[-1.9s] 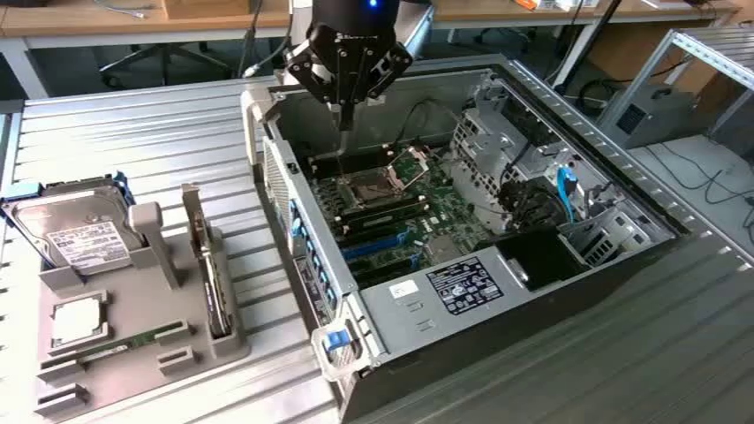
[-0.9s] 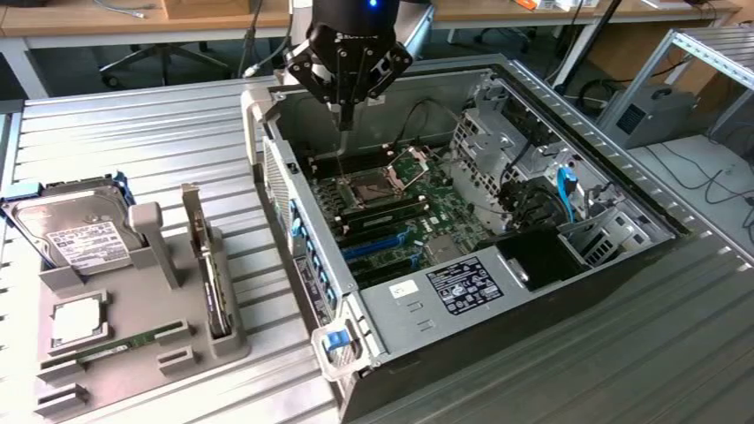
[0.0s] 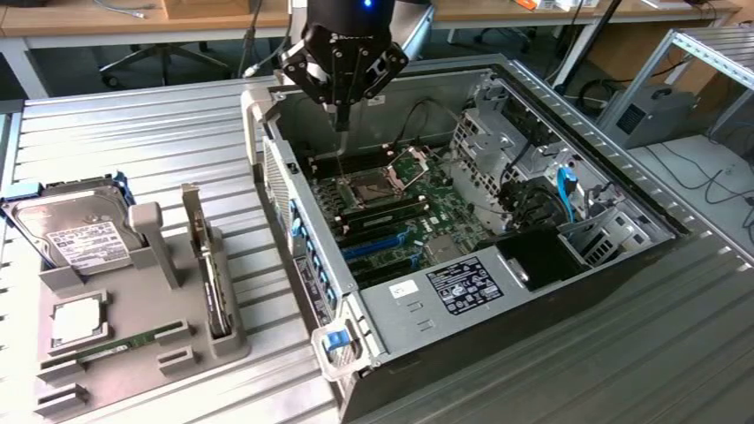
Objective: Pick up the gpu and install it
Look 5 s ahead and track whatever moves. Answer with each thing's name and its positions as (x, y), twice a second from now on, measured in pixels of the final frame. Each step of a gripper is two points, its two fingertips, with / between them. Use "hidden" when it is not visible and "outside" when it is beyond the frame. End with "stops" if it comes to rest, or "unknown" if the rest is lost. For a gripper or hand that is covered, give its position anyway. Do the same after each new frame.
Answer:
gripper: (339, 130)/(346, 130) (336, 130)/(343, 130) (331, 131)/(338, 131) (327, 131)/(334, 131) (322, 132)/(329, 132) (315, 134)/(322, 134) (306, 135)/(313, 135) (298, 137)/(305, 137) (289, 138)/(296, 138) (278, 141)/(285, 140) (266, 142)/(274, 142)

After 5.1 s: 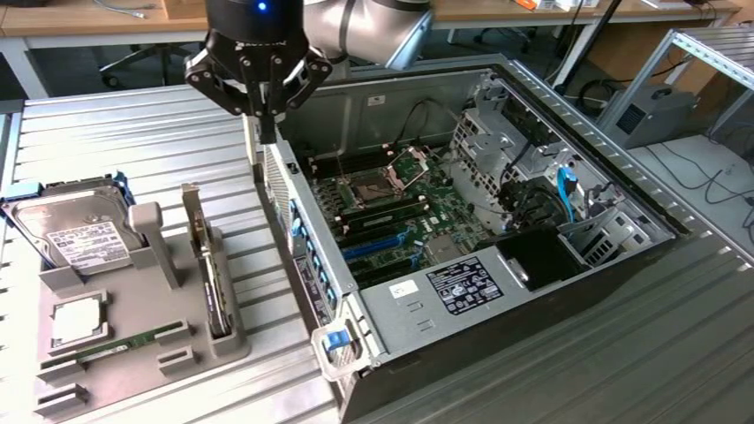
gripper: (264, 143)/(272, 143) (252, 145)/(259, 144) (239, 147)/(247, 146) (225, 150)/(233, 148) (210, 152)/(219, 151) (196, 155)/(205, 153) (184, 157)/(193, 156) (184, 158)/(194, 157) (184, 160)/(194, 158) stops

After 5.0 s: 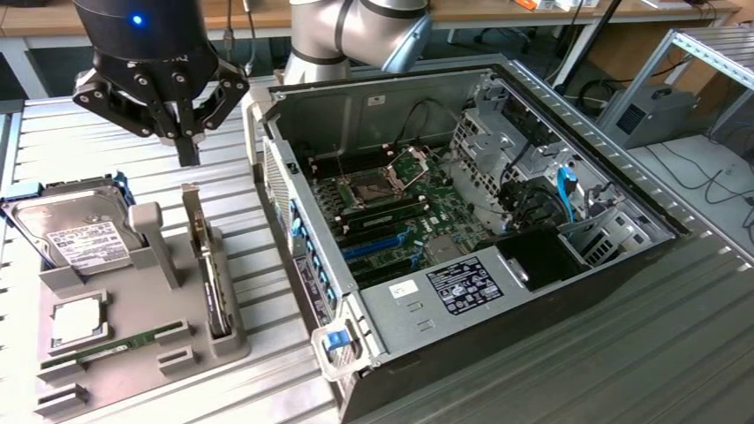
gripper: (185, 165)/(194, 164) (185, 168)/(195, 167) (185, 173)/(195, 171) (184, 177)/(195, 176) (184, 182)/(194, 181) (183, 187)/(193, 186) (183, 187)/(193, 186) (181, 187)/(195, 186) (173, 188)/(203, 183) stops

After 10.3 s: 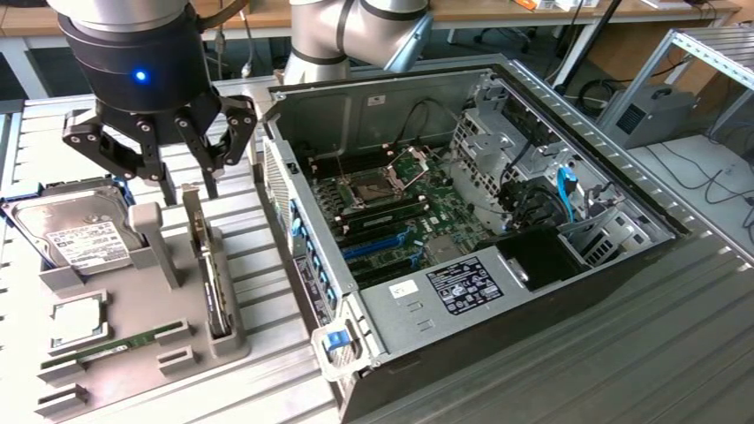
gripper: (171, 204)/(213, 197) (172, 207)/(214, 200) (173, 209)/(214, 202) (173, 211)/(215, 204) (174, 212)/(215, 206) (175, 213)/(216, 207) (175, 215)/(216, 208) (176, 217)/(216, 209) (177, 221)/(218, 214) (181, 237)/(221, 229) (183, 244)/(223, 236)

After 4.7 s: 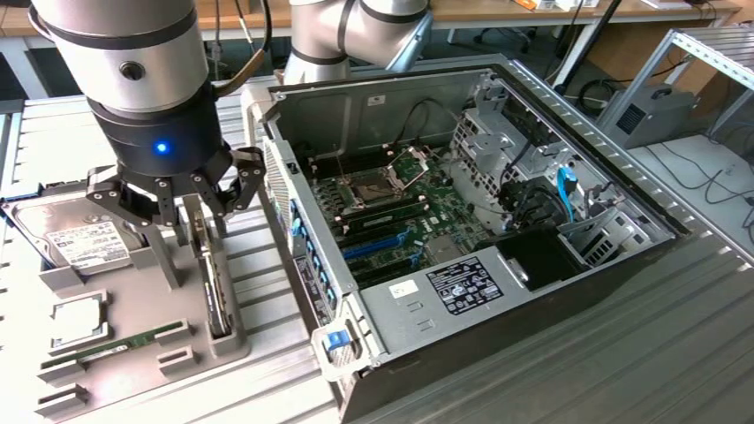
gripper: (183, 244)/(223, 236) (183, 244)/(223, 236) (183, 245)/(223, 236) (183, 246)/(223, 237) (183, 247)/(225, 238) (182, 249)/(227, 239) (182, 251)/(229, 241) (183, 255)/(230, 246) (184, 260)/(230, 250) (185, 263)/(231, 254) (183, 266)/(229, 257)

